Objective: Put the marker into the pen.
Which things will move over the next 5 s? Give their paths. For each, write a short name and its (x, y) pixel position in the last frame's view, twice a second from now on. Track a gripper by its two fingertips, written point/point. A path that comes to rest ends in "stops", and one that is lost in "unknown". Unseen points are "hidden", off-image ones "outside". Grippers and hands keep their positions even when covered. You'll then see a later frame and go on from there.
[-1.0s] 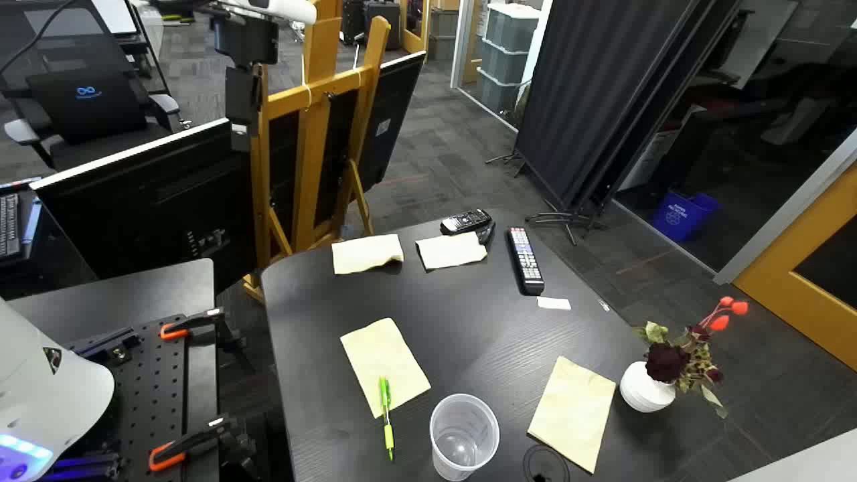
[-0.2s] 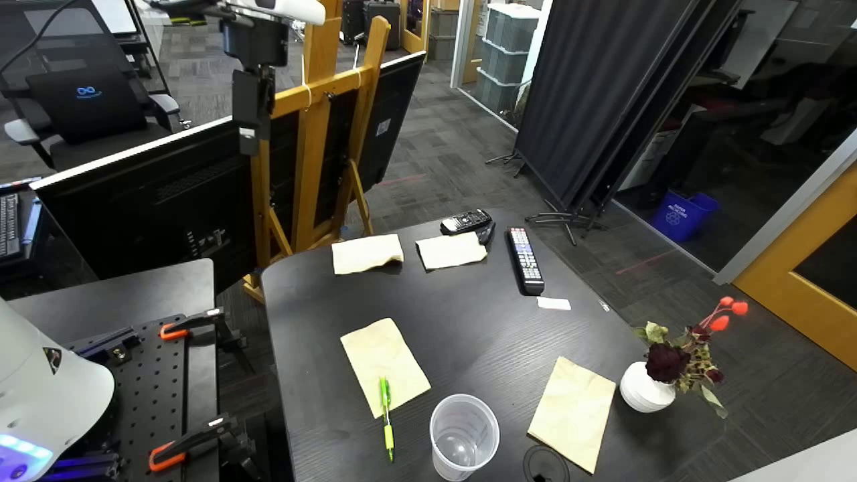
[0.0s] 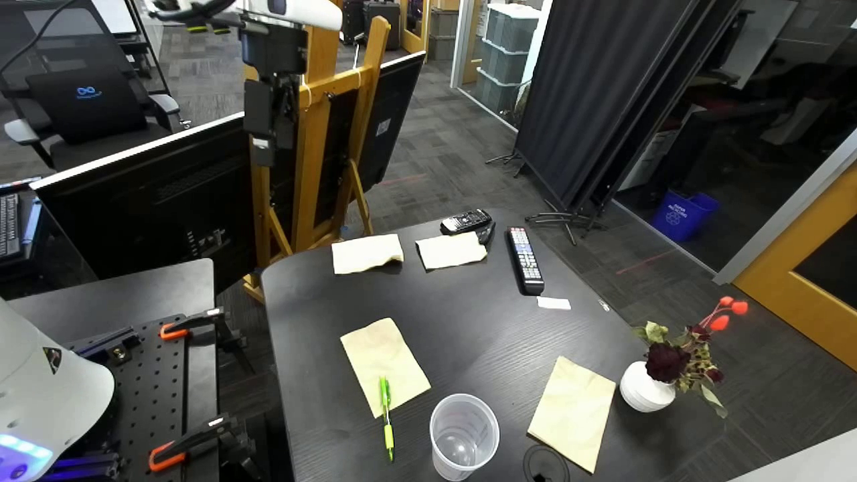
gripper: (268, 164)/(284, 146) (312, 210)/(344, 185) (326, 275)/(375, 246) (292, 340)/(358, 315) (286, 345)/(354, 321) (286, 373)/(354, 354) (312, 401)/(374, 386) (338, 415)/(394, 403) (351, 411)/(404, 404) (363, 413)/(402, 410) (379, 416)/(387, 416)

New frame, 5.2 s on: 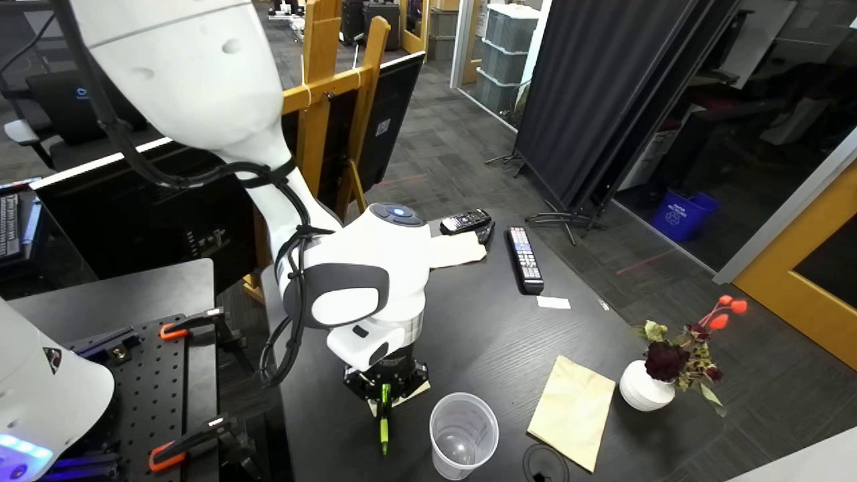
green marker pen: (384, 418) (412, 362) (425, 354) (443, 389) (461, 424) (483, 445) (485, 443) (490, 430) (495, 420) (479, 429) (459, 446)
gripper: (382, 411)/(388, 410) (408, 359)/(413, 357) (421, 334)/(427, 332) (433, 361)/(439, 358) (454, 420)/(462, 416) (479, 445)/(486, 441) (481, 445)/(488, 441) (486, 430)/(492, 426) (489, 422)/(495, 417) (469, 434)/(489, 419) (449, 430)/(497, 397)

